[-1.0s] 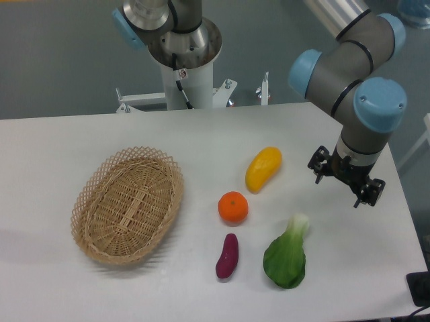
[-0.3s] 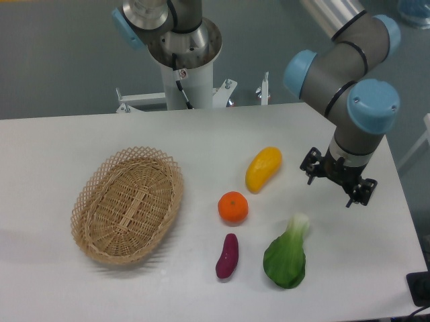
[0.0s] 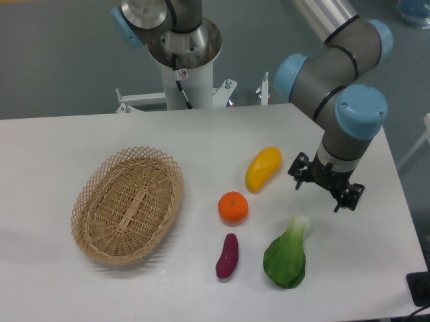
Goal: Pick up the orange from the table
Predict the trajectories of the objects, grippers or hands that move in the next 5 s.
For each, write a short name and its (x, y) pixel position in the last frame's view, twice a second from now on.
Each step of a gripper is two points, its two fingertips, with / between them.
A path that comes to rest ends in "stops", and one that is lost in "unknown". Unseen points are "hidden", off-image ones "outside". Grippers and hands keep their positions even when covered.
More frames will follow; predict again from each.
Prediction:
orange: (233, 207) (233, 207) (233, 207) (233, 207) (233, 207) (233, 207) (233, 208) (239, 210) (250, 212) (262, 215) (286, 224)
gripper: (333, 208)/(298, 187) (311, 217)/(276, 197) (273, 216)/(241, 195) (249, 214)/(219, 194) (248, 215)/(219, 195) (247, 216)/(219, 197) (244, 213)/(224, 199) (249, 216)/(229, 202) (262, 217)/(242, 204) (275, 218)/(254, 207) (299, 226)/(276, 214)

